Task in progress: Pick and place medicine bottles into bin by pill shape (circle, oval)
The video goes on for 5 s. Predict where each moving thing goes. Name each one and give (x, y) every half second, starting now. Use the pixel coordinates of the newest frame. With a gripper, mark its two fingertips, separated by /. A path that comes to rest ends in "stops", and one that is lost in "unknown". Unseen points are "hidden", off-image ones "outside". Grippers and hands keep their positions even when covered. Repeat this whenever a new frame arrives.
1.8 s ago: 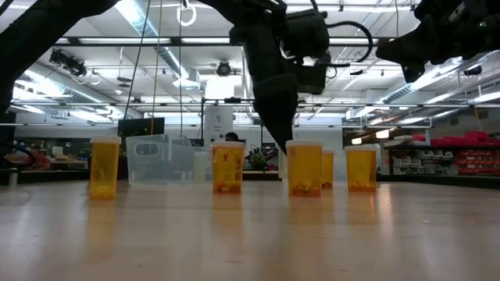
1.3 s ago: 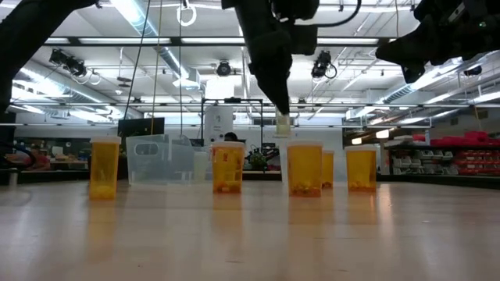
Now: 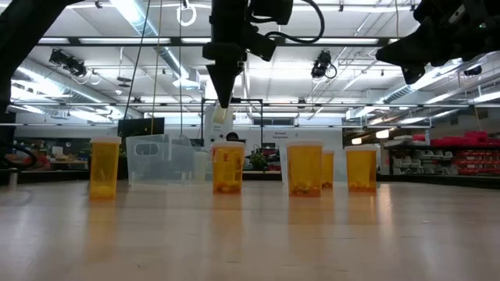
pale yellow pill bottle: (221, 109) (204, 124) (187, 138) (179, 149) (161, 167) stops
robot's left gripper: (225, 106)/(223, 107) (212, 112)/(210, 115) (192, 134)/(190, 136) (179, 149)/(181, 150) (163, 165)/(165, 167) (163, 166)/(165, 167) (163, 166)/(165, 167) (164, 166)/(166, 167) (165, 166)/(167, 167) (172, 159)/(173, 161) (188, 141)/(187, 140)

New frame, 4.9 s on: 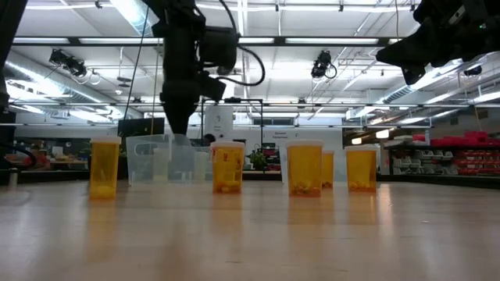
robot's left gripper: (181, 145)/(181, 146) (205, 124)/(204, 122) (193, 108)/(190, 98) (164, 105)/(156, 96) (138, 128)/(127, 122) (130, 128)/(112, 119) (136, 126)/(119, 120) (160, 136)/(144, 133) (163, 124)/(152, 120) (136, 134)/(119, 129) (126, 135)/(107, 130)

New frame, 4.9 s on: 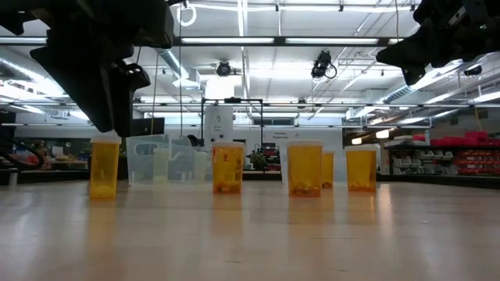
slim amber pill bottle: (104, 168) (104, 168) (104, 167) (105, 167) (141, 138) (177, 110) (193, 106) (195, 120) (196, 134) (198, 141) (199, 148)
robot's left gripper: (127, 136)/(109, 130) (127, 135)/(108, 129) (119, 152)/(98, 150) (115, 152)/(100, 152) (131, 134)/(120, 132) (178, 93)/(173, 89) (200, 99)/(198, 96) (202, 105)/(202, 104) (197, 126)/(197, 125) (199, 132)/(199, 132) (200, 138)/(200, 139)

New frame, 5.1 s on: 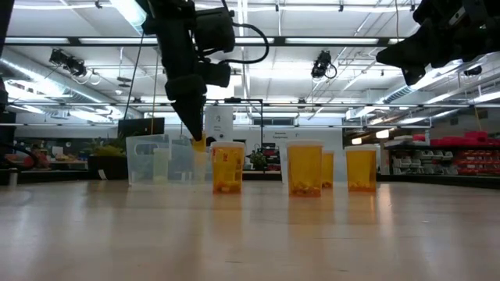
slim amber pill bottle: (199, 149) (198, 151) (196, 155) (195, 161) (195, 165) stops
robot's left gripper: (200, 140)/(199, 140) (198, 141)/(197, 142) (194, 149)/(193, 150) (194, 150)/(193, 151) (193, 150)/(191, 151) (196, 131)/(194, 131) (214, 106)/(213, 103) (215, 131)/(210, 131) (211, 146)/(203, 147) (210, 146)/(199, 146) (224, 143)/(212, 144)

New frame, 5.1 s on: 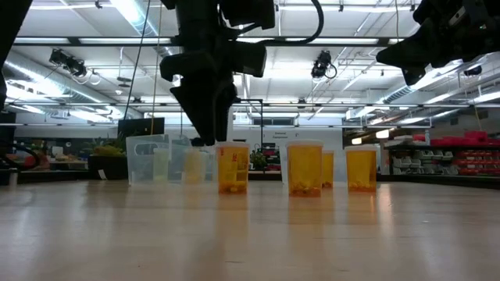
robot's left gripper: (223, 143)/(210, 145) (244, 89)/(238, 90) (246, 57)/(241, 58) (191, 88)/(188, 88) (157, 98)/(156, 98) (137, 94)/(136, 94) (124, 86)/(124, 86) stops
robot's right gripper: (377, 60)/(375, 63) (377, 60)/(375, 63) (377, 60)/(375, 63) (377, 61)/(375, 64) (377, 61)/(375, 64) (377, 61)/(375, 64) (377, 61)/(375, 64) (375, 56)/(373, 58) (372, 58)/(371, 60) (356, 92)/(356, 94) (328, 93)/(330, 96)

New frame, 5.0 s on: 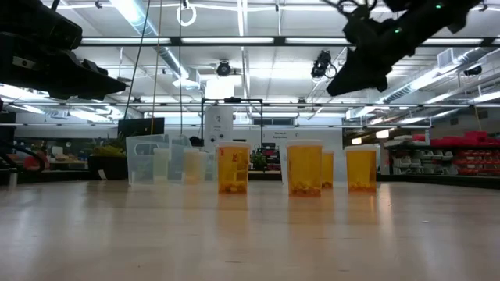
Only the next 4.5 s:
wide amber pill bottle: (322, 169) (322, 169) (322, 169) (322, 169) (323, 169) (323, 169) (324, 165) (326, 159) (324, 146) (319, 121)
robot's right gripper: (328, 93)/(330, 96) (318, 120)/(325, 123) (314, 132)/(322, 136) (310, 143)/(319, 144) (311, 152)/(319, 151) (316, 154)/(324, 153) (318, 158)/(325, 157) (318, 158)/(325, 157) (318, 135)/(325, 136) (313, 103)/(321, 104)

